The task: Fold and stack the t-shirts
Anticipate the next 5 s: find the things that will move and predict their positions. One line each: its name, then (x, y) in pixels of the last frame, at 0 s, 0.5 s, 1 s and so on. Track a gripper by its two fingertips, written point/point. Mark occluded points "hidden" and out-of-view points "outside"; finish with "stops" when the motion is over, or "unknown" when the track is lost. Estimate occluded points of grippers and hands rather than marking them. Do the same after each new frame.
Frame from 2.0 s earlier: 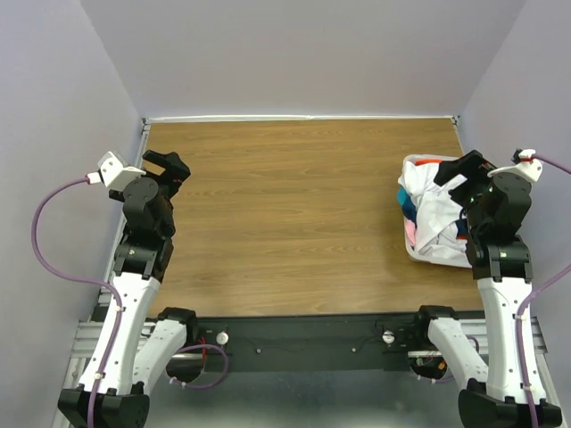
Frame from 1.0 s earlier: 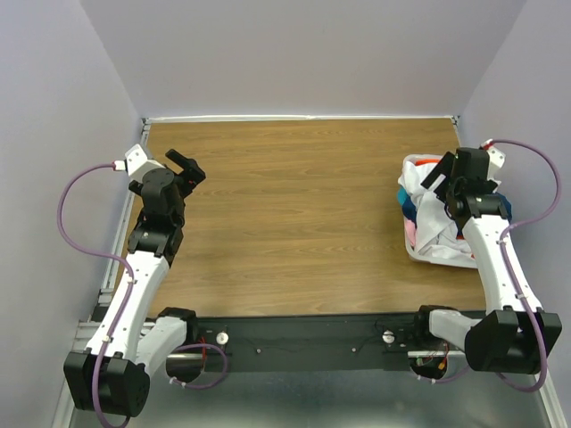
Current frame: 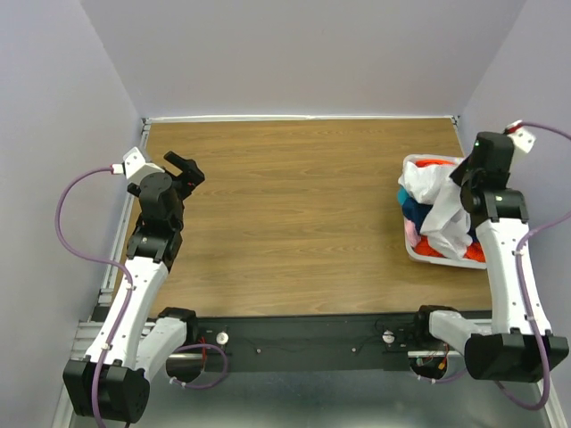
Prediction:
white t-shirt: (444, 205) (452, 130) (353, 109) (305, 194) (302, 214) (302, 214) (302, 214) (303, 207) (301, 202) (298, 188) (294, 156)
robot's left gripper: (167, 179)/(191, 160) (168, 178)/(192, 160) (173, 178)/(197, 160) (184, 206)/(205, 187) (210, 241)/(232, 226) (227, 256)/(247, 243) (238, 248)/(238, 248) (238, 229)/(238, 229) (236, 227)/(236, 227) (230, 177)/(230, 177) (225, 120)/(225, 120)
robot's right gripper: (467, 170)/(467, 170) (506, 57)/(506, 57) (350, 68)/(350, 68) (324, 144)/(349, 145) (345, 187)/(373, 190) (350, 206)/(378, 209) (344, 231)/(371, 231) (321, 268)/(349, 262) (334, 264)/(334, 264) (349, 195)/(349, 195) (352, 134)/(352, 134)

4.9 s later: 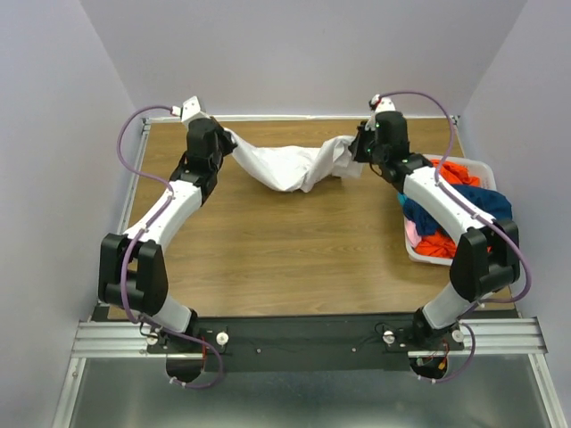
white t-shirt: (296, 165) (284, 121) (281, 158) (285, 165) (273, 163) (262, 194) (256, 212) stops
robot's left gripper: (227, 133)/(227, 133) (184, 77)/(184, 77) (116, 109)/(116, 109) (157, 152)/(157, 152) (131, 127)/(131, 127) (162, 162)/(185, 145) (199, 203)/(223, 187) (208, 245)/(227, 233) (214, 254)/(226, 246) (220, 251)/(220, 250) (219, 220)/(219, 220)
robot's right gripper: (349, 147)/(349, 147) (373, 80)/(373, 80) (423, 69)/(423, 69) (392, 121)/(392, 121) (400, 128)/(400, 128) (356, 180)/(384, 183) (354, 179)/(381, 182) (354, 190)/(381, 193) (354, 191)/(381, 194) (355, 192)/(383, 195) (347, 200)/(374, 203)

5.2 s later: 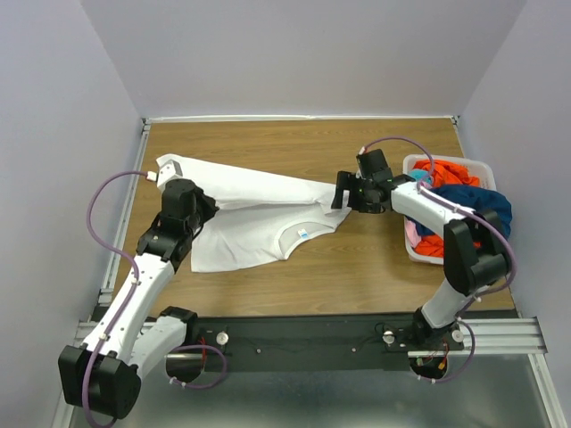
white t-shirt: (254, 212) (254, 214) (251, 208) (227, 162) (264, 168) (277, 121) (275, 120) (290, 200) (291, 201) (293, 197) (297, 191)
robot's left gripper: (213, 199)/(213, 199) (205, 194)/(205, 194) (186, 164)/(186, 164) (76, 118)/(76, 118) (136, 60)/(136, 60) (160, 14)/(160, 14) (175, 142)/(175, 142) (157, 212)/(174, 188) (186, 189)/(208, 172) (211, 188)/(233, 177) (214, 175)/(236, 164)
robot's right gripper: (334, 206)/(359, 209) (333, 195)/(349, 201) (349, 162)/(349, 162) (412, 87)/(412, 87) (385, 69)/(385, 69) (370, 31)/(370, 31) (342, 174)/(343, 174) (329, 231)/(353, 231) (328, 201)/(354, 206) (338, 191)/(363, 198) (344, 176)/(368, 184)

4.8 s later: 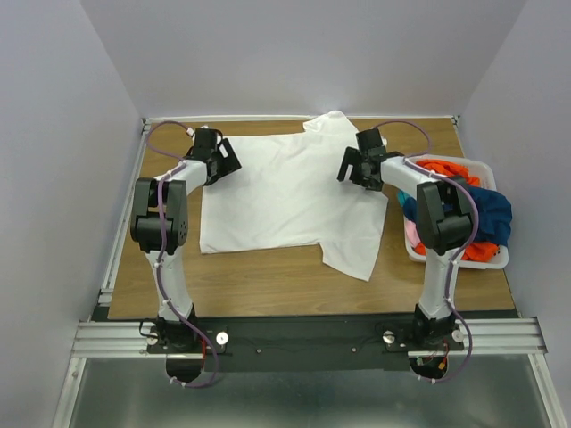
white t-shirt: (296, 192) (297, 190) (298, 189) (298, 189) (298, 189) (297, 189) (296, 190) (294, 184) (293, 174) (293, 171) (293, 169)
robot's left gripper: (214, 178)/(236, 167) (206, 175)/(229, 163) (196, 259)/(215, 240) (202, 247)/(209, 241) (206, 241)/(206, 241) (204, 238)/(204, 238) (201, 235)/(201, 235) (200, 216)/(200, 216) (201, 191)/(201, 191) (195, 189)/(207, 178) (199, 177)/(220, 159)
robot's right gripper: (342, 180)/(366, 188) (351, 172)/(376, 180) (358, 188)/(384, 198) (358, 197)/(384, 206) (339, 251)/(367, 252) (352, 273)/(376, 272) (359, 274)/(359, 274) (360, 221)/(360, 221) (355, 183)/(355, 183) (351, 161)/(352, 161) (335, 172)/(359, 175)

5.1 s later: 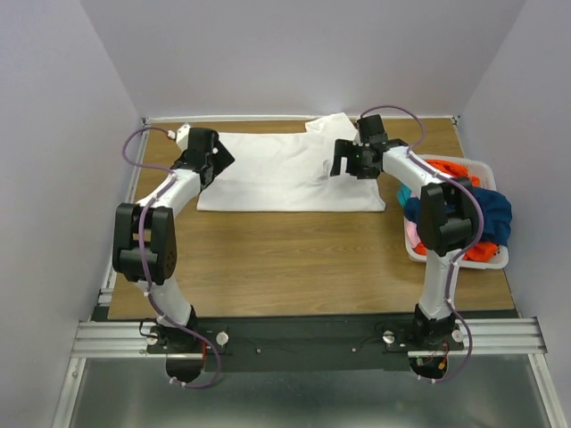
white t-shirt: (293, 169) (293, 174) (296, 214) (297, 216) (297, 217) (297, 217) (297, 217) (297, 217) (296, 224) (295, 231) (295, 233)
robot's left gripper: (206, 176)/(226, 159) (215, 196)/(236, 181) (205, 236)/(226, 219) (196, 182)/(218, 164) (203, 167)/(216, 158) (212, 170)/(212, 170) (213, 173)/(213, 173) (212, 171)/(212, 171) (206, 182)/(206, 182) (201, 196)/(201, 196) (180, 218)/(202, 200)
robot's right gripper: (331, 175)/(355, 178) (327, 193)/(351, 196) (335, 240)/(361, 242) (334, 174)/(361, 179) (340, 142)/(364, 147) (339, 147)/(362, 150) (352, 154)/(354, 154) (356, 158)/(356, 158) (366, 173)/(366, 173) (371, 205)/(371, 205) (352, 240)/(376, 242)

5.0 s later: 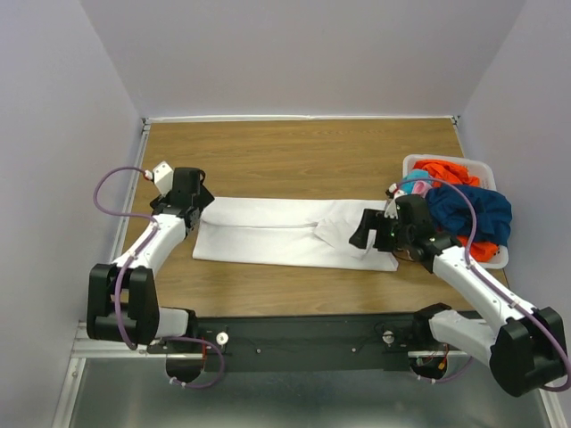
white t-shirt: (295, 233) (295, 233) (297, 223) (299, 214) (299, 210) (299, 210) (299, 210) (299, 210) (299, 210) (298, 208) (295, 185)
robot's left gripper: (179, 215)/(202, 197) (214, 201)/(238, 189) (224, 231)/(249, 221) (257, 255)/(281, 248) (291, 270)/(315, 269) (268, 275)/(295, 270) (262, 288)/(274, 284) (269, 285)/(269, 285) (270, 284)/(270, 284) (271, 282)/(271, 282) (267, 231)/(267, 231)
robot's right gripper: (351, 239)/(375, 241) (340, 223)/(365, 230) (317, 171)/(339, 177) (286, 148)/(303, 147) (268, 157)/(285, 152) (287, 137)/(309, 135) (322, 208)/(347, 211) (316, 256)/(341, 254) (321, 287)/(342, 283) (333, 283)/(333, 283) (320, 230)/(320, 230)

